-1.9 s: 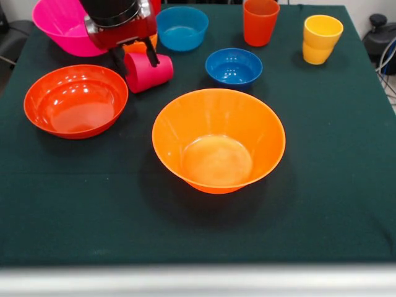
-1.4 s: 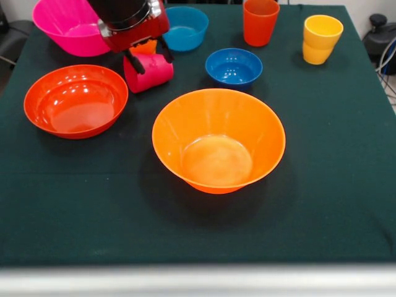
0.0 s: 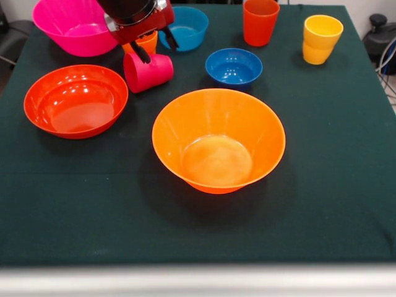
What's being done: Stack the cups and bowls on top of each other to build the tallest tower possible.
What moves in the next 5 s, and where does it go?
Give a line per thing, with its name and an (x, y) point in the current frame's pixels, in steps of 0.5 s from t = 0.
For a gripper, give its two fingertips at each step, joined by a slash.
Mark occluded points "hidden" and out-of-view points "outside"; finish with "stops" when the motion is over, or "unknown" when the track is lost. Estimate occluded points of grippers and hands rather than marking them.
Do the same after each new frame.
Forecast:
pink cup: (147, 72) (147, 72) (143, 69) (136, 67) stops
gripper: (175, 49)/(154, 59) (171, 53)/(151, 62) (160, 55)/(140, 63) (148, 54)/(128, 62) (144, 53)/(125, 61) (134, 42)/(114, 50) (125, 26)/(103, 34) (131, 25)/(110, 34) (142, 28)/(122, 37) (145, 31)/(126, 40) (139, 37)/(120, 46)

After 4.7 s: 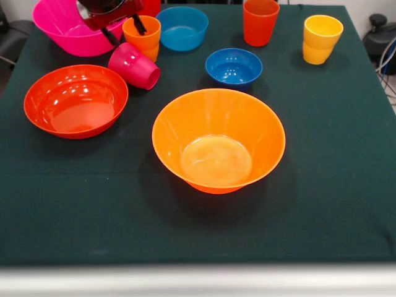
pink cup: (134, 66) (134, 66) (137, 67) (140, 65) (135, 63) (130, 62) (134, 62) (168, 55) (207, 44) (211, 47) (188, 67)
gripper: (143, 34)/(123, 43) (138, 38)/(119, 46) (142, 42)/(122, 50) (155, 51)/(136, 60) (153, 56)/(148, 59) (152, 59)/(152, 59) (158, 59)/(158, 59) (190, 55)/(190, 55) (225, 46)/(225, 46) (227, 53)/(227, 53) (207, 72)/(207, 72)

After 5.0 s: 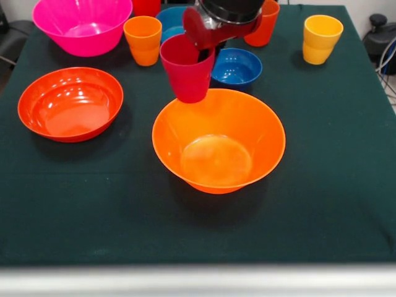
pink cup: (188, 67) (189, 84) (213, 96) (217, 117) (217, 137) (216, 145) stops
gripper: (206, 73)/(206, 73) (208, 88)/(208, 88) (232, 99)/(232, 99) (237, 121)/(237, 121) (229, 139)/(229, 139) (234, 139)/(214, 146) (233, 136)/(212, 143) (242, 105)/(218, 111) (249, 79)/(222, 85) (254, 53)/(230, 58) (253, 35)/(231, 41)

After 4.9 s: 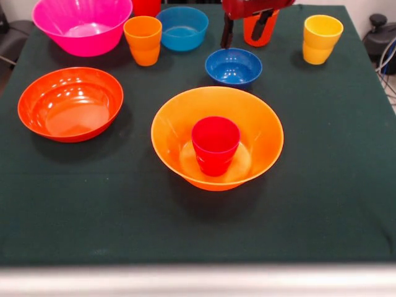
small dark blue bowl: (234, 69) (234, 69) (234, 69) (234, 69) (233, 69) (233, 69) (228, 69) (222, 63) (216, 49) (208, 42) (199, 49)
gripper: (254, 38)/(232, 44) (254, 32)/(233, 36) (262, 41)/(243, 45) (263, 55)/(244, 60) (258, 70)/(240, 75) (258, 72)/(240, 76) (248, 78)/(247, 78) (245, 72)/(245, 72) (238, 53)/(238, 53) (232, 49)/(232, 49) (223, 57)/(223, 57)

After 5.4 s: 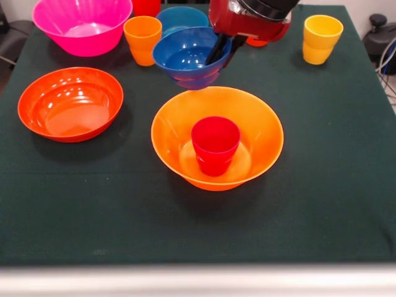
small dark blue bowl: (192, 57) (194, 72) (201, 91) (204, 103) (201, 105) (204, 109) (208, 112) (207, 109) (207, 110) (209, 112) (217, 117)
gripper: (217, 68)/(217, 68) (220, 84)/(220, 84) (226, 103)/(226, 103) (226, 113)/(226, 113) (224, 116)/(224, 116) (225, 122)/(225, 122) (229, 122)/(229, 122) (228, 119)/(228, 119) (228, 120)/(228, 120) (228, 122)/(228, 122) (236, 124)/(236, 124)

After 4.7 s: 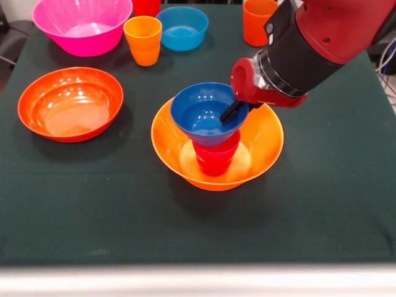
small dark blue bowl: (210, 113) (222, 119) (218, 121) stops
gripper: (230, 123)/(230, 123) (242, 126)/(241, 126) (262, 128)/(243, 127) (262, 128)/(243, 127) (255, 122)/(235, 119) (243, 90)/(223, 84) (250, 72)/(228, 65) (270, 60)/(246, 55) (277, 38)/(251, 37) (294, 0)/(270, 2) (313, 4)/(291, 7)

